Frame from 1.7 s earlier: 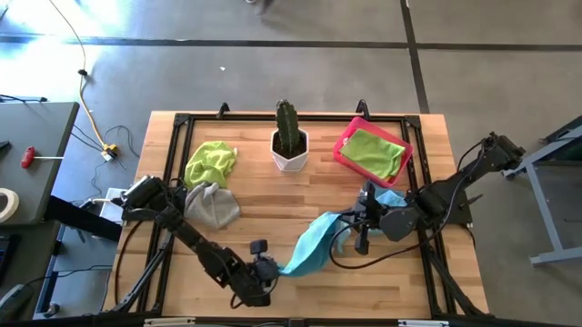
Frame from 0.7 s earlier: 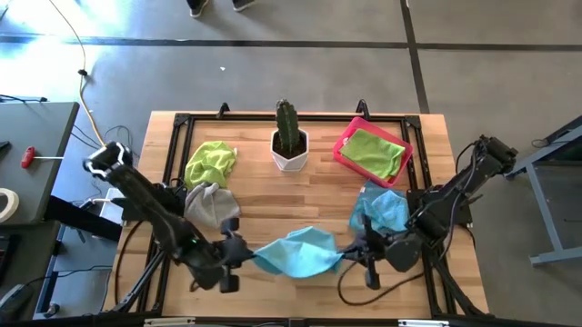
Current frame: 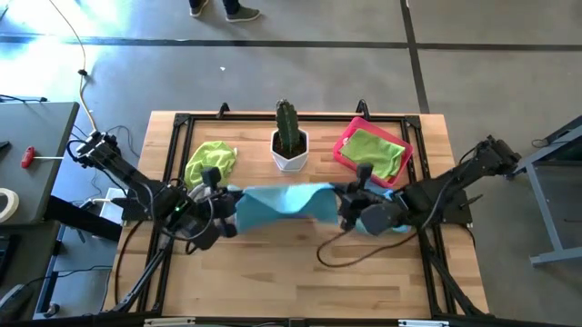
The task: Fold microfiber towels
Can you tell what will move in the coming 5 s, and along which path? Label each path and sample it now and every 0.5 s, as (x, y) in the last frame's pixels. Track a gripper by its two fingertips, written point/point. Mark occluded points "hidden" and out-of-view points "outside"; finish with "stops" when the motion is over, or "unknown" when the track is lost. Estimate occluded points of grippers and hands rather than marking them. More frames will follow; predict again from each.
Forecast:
light blue microfiber towel: (286, 204) (289, 224) (292, 243) (295, 247) (294, 238) (293, 235) (293, 234) (293, 234) (291, 234) (287, 240) (286, 242)
robot's left gripper: (246, 192)/(246, 192) (245, 232)/(245, 232) (255, 285)/(255, 285) (251, 270)/(251, 270) (251, 236)/(251, 236) (248, 222)/(248, 222) (248, 223)/(248, 223) (244, 220)/(244, 228) (249, 238)/(249, 244) (244, 252)/(245, 259) (244, 260)/(246, 266)
robot's right gripper: (330, 185)/(330, 185) (339, 226)/(339, 226) (343, 270)/(343, 270) (341, 258)/(341, 258) (335, 225)/(335, 225) (333, 215)/(333, 215) (334, 219)/(335, 213) (335, 227)/(338, 219) (340, 234)/(344, 226) (337, 231)/(343, 224) (334, 227)/(339, 220)

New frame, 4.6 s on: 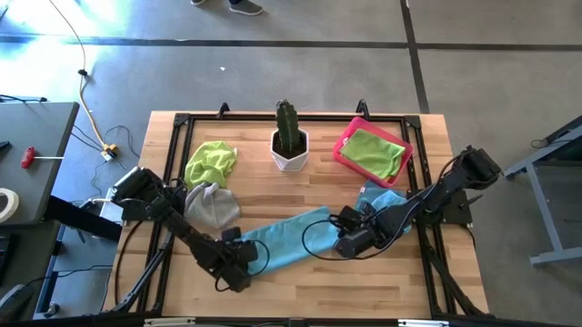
light blue microfiber towel: (286, 242) (286, 242) (286, 242) (286, 242) (288, 242) (290, 241) (293, 240) (297, 239) (302, 237) (308, 235) (302, 240)
robot's left gripper: (244, 255)/(245, 262) (244, 260)/(246, 267) (245, 260)/(246, 267) (246, 259)/(248, 265) (251, 255)/(253, 262) (253, 255)/(254, 262) (256, 251)/(258, 257) (255, 253)/(257, 260) (250, 266)/(251, 273) (243, 270)/(244, 277) (241, 271)/(242, 279)
robot's right gripper: (337, 230)/(342, 223) (333, 225)/(338, 218) (350, 220)/(355, 212) (347, 228)/(352, 222) (336, 227)/(342, 221) (329, 227)/(336, 221) (330, 228)/(335, 224) (333, 223)/(333, 223) (343, 218)/(343, 218) (349, 208)/(349, 208) (311, 229)/(311, 229)

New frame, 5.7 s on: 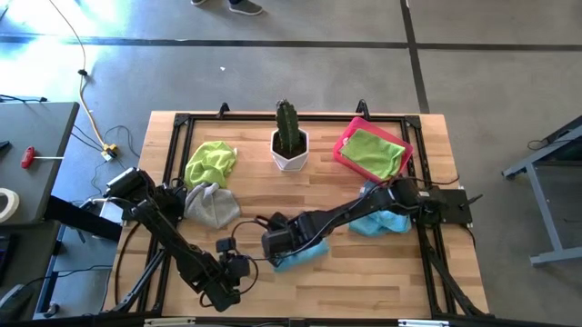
light blue microfiber towel: (296, 243) (294, 242) (293, 242) (293, 242) (293, 242) (293, 241) (295, 239) (299, 242) (316, 228) (340, 204) (354, 178)
robot's left gripper: (242, 265)/(243, 273) (242, 265)/(243, 272) (250, 261)/(252, 268) (260, 266)/(261, 273) (261, 269)/(263, 276) (256, 275)/(257, 283) (256, 275)/(257, 283) (255, 278)/(255, 285) (255, 278)/(255, 286) (280, 260)/(281, 268) (287, 252)/(286, 260)
robot's right gripper: (282, 239)/(282, 239) (281, 252)/(285, 245) (317, 255)/(318, 246) (317, 259)/(316, 250) (297, 269)/(295, 259) (292, 269)/(289, 258) (292, 257)/(292, 249) (295, 254)/(295, 253) (316, 225)/(316, 224) (336, 204)/(336, 204) (371, 161)/(371, 161)

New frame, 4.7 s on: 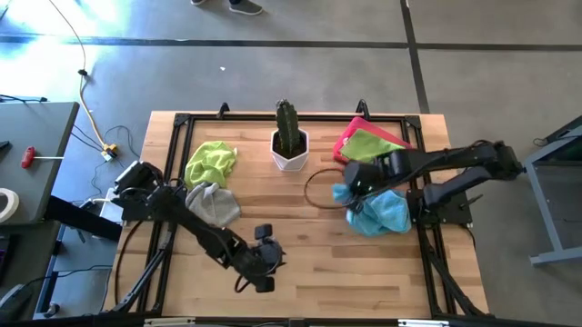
light blue microfiber towel: (350, 195) (356, 167) (348, 177) (339, 193) (333, 194) (331, 200) (331, 205) (335, 203) (315, 223) (309, 202) (307, 182)
robot's left gripper: (285, 256)/(285, 264) (288, 248)/(288, 255) (310, 215)/(312, 223) (324, 199)/(328, 214) (324, 182)/(331, 199) (323, 181)/(330, 198) (332, 202)/(334, 216) (333, 209)/(333, 210) (311, 217)/(311, 217) (299, 190)/(299, 190) (301, 172)/(301, 172)
robot's right gripper: (350, 190)/(350, 190) (376, 147)/(376, 147) (359, 172)/(359, 172) (351, 186)/(351, 186) (344, 191)/(344, 191) (343, 200)/(343, 200) (344, 203)/(344, 203) (345, 204)/(345, 200) (346, 214)/(346, 204) (337, 223)/(337, 212) (328, 205)/(331, 195)

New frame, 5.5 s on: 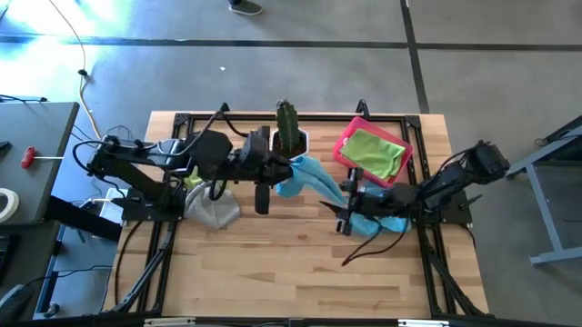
light blue microfiber towel: (307, 179) (308, 183) (308, 192) (304, 175) (295, 219) (312, 213) (308, 218) (297, 230) (288, 240) stops
robot's left gripper: (305, 169)/(305, 169) (306, 171)/(306, 171) (306, 179)/(306, 179) (306, 168)/(306, 168) (287, 216)/(287, 216) (308, 209)/(308, 209) (291, 242)/(291, 242) (286, 257)/(286, 257) (286, 258)/(286, 258) (287, 263)/(287, 263) (285, 265)/(285, 265)
robot's right gripper: (320, 200)/(322, 188) (311, 200)/(314, 187) (319, 180)/(326, 170) (315, 223)/(316, 209) (336, 181)/(344, 173) (330, 234)/(334, 223) (329, 233)/(332, 222) (311, 225)/(313, 218) (311, 219)/(315, 213) (300, 226)/(306, 217) (292, 232)/(298, 222)

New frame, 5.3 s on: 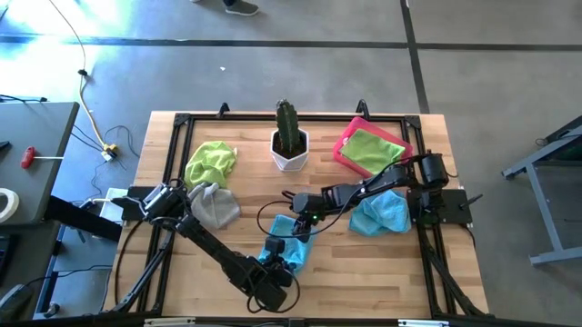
light blue microfiber towel: (287, 243) (287, 237) (287, 232) (297, 223) (307, 183) (328, 142) (342, 137) (357, 143) (367, 148) stops
robot's left gripper: (286, 263)/(286, 263) (286, 261)/(286, 261) (268, 252)/(268, 253) (248, 242)/(249, 246) (239, 236)/(240, 239) (239, 236)/(240, 239) (240, 236)/(241, 240) (241, 238)/(242, 242) (239, 242)/(240, 246) (239, 243)/(239, 246) (244, 236)/(245, 240)
robot's right gripper: (295, 235)/(299, 227) (297, 230)/(297, 230) (304, 218)/(304, 218) (309, 203)/(309, 203) (318, 162)/(318, 162) (337, 124)/(337, 124) (362, 126)/(362, 126) (385, 136)/(385, 136) (391, 152)/(391, 152) (386, 154)/(393, 153) (361, 199)/(366, 193)

